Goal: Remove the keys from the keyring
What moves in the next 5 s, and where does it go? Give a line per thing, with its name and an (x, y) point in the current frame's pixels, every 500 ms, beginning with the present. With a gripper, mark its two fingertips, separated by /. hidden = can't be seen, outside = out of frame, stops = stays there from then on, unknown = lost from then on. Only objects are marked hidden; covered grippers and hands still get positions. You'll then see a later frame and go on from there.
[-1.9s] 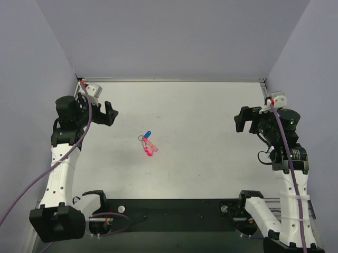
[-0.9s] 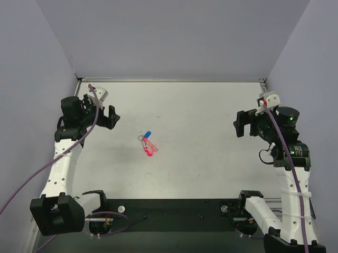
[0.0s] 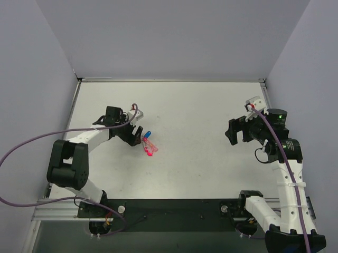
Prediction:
keyring with blue key and pink charms: (148, 144) (148, 144) (148, 144) (148, 144) (148, 144) (148, 144) (148, 144) (149, 144) (151, 145) (156, 145) (162, 143)
robot's left gripper: (131, 134)/(140, 142) (140, 132)/(144, 135) (143, 133)/(145, 135) (142, 132)/(146, 137) (144, 134)/(146, 136) (145, 135)/(145, 135) (145, 136)/(146, 138) (146, 137)/(146, 137) (148, 136)/(148, 136) (159, 134)/(159, 134) (167, 134)/(167, 134)
robot's right gripper: (226, 133)/(245, 124) (225, 133)/(245, 124) (225, 133)/(244, 124) (225, 134)/(244, 125) (225, 134)/(244, 125) (225, 134)/(243, 125) (225, 134)/(243, 125) (224, 134)/(243, 125) (207, 140)/(220, 128) (188, 135)/(196, 123) (178, 140)/(182, 129)

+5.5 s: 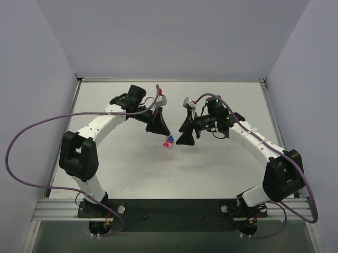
keyring with blue key and pink charms: (168, 141) (168, 145) (170, 145) (172, 144) (173, 144) (177, 141) (178, 136) (178, 131) (178, 131) (178, 132) (180, 129)
robot's left gripper: (170, 134)/(170, 134) (173, 135)/(173, 135) (174, 134)/(174, 134) (174, 133)/(174, 133) (175, 131)/(174, 135) (171, 127)/(172, 135) (173, 130)/(175, 139) (176, 131)/(177, 138) (178, 133)/(178, 134) stops
robot's right gripper: (176, 142)/(179, 131) (173, 139)/(174, 129) (173, 140)/(173, 134) (173, 139)/(173, 138) (173, 140)/(173, 139) (177, 137)/(177, 136) (179, 131)/(180, 130) (178, 127)/(179, 126) (178, 126)/(179, 125) (181, 125)/(181, 124) (182, 125)/(183, 124)

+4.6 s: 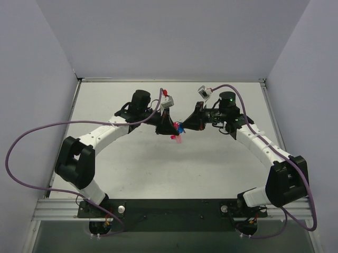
keyring with blue key and pink charms: (178, 132) (180, 129) (182, 126) (185, 123) (183, 126) (183, 126) (186, 134) (186, 154) (184, 157) (186, 161) (183, 164)
robot's left gripper: (179, 133)/(179, 133) (178, 133)/(178, 133) (176, 132)/(176, 136) (175, 130)/(177, 136) (176, 128)/(180, 137) (179, 127)/(182, 136) (174, 120)/(176, 132) (175, 126)/(174, 138) (179, 134)/(176, 146) (182, 139)/(179, 151) (185, 138)/(182, 150)
robot's right gripper: (181, 125)/(182, 124) (182, 125)/(183, 124) (187, 118)/(188, 117) (187, 118)/(187, 117) (185, 119)/(185, 118) (185, 121)/(186, 120) (187, 130)/(187, 129) (187, 147)/(187, 145) (189, 148)/(188, 146) (192, 153)/(191, 151) (189, 159)/(188, 157)

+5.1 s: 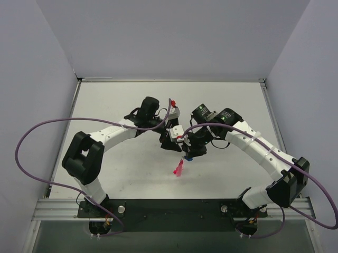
keyring with blue key and pink charms: (182, 165) (185, 157) (189, 156) (189, 155) (190, 154) (186, 154) (185, 150) (188, 151) (187, 153) (186, 156) (186, 157)
robot's left gripper: (185, 139)/(182, 150) (187, 147)/(183, 153) (188, 151)/(185, 153) (187, 139)/(185, 142) (186, 132)/(186, 140) (189, 140)/(186, 148) (190, 143)/(187, 151) (190, 141)/(186, 148) (188, 138)/(185, 144) (188, 138)/(187, 145) (189, 141)/(188, 148)
robot's right gripper: (187, 158)/(186, 156) (189, 153)/(188, 151) (190, 152)/(190, 150) (191, 150)/(191, 148) (192, 149)/(192, 147) (192, 146)/(191, 144) stops

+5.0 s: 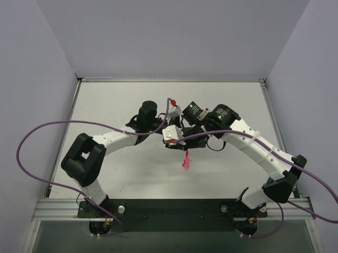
keyring with blue key and pink charms: (186, 158) (185, 149) (184, 151) (184, 150) (185, 147) (187, 144) (187, 142) hidden hidden hidden (191, 149)
robot's left gripper: (189, 141)/(188, 149) (189, 143)/(188, 148) (189, 144)/(189, 144) (189, 144)/(189, 144) (189, 139)/(189, 139) (190, 133)/(190, 133) (190, 131)/(190, 131) (190, 132)/(190, 132) (189, 136)/(189, 136) (184, 133)/(187, 136) (182, 133)/(186, 137)
robot's right gripper: (190, 147)/(190, 145) (190, 147)/(190, 145) (191, 147)/(190, 145) (192, 145)/(192, 143) (194, 141)/(193, 139) (195, 136)/(195, 134) (195, 136)/(194, 134) (193, 138)/(193, 136) (192, 141)/(191, 139) (190, 142)/(189, 140) (193, 139)/(192, 137)

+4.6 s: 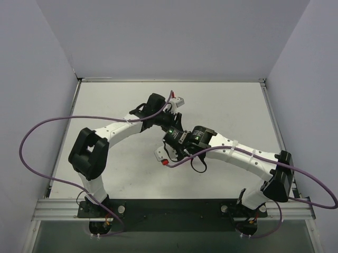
robot's left gripper: (180, 131)/(185, 134) (183, 134)/(187, 138) (187, 130)/(189, 136) (186, 130)/(187, 137) (189, 135)/(187, 142) (189, 139)/(188, 146) (190, 140)/(189, 145) (190, 143)/(189, 144) (190, 142)/(190, 142) (187, 135)/(187, 135) (189, 137)/(189, 137)
robot's right gripper: (191, 142)/(190, 140) (194, 138)/(194, 136) (195, 137)/(195, 135) (192, 140)/(192, 138) (191, 141)/(190, 138) (191, 139)/(190, 137) (191, 139)/(191, 137) (191, 139)/(191, 136) (192, 137)/(192, 135) (195, 134)/(195, 132) (187, 135)/(187, 132)

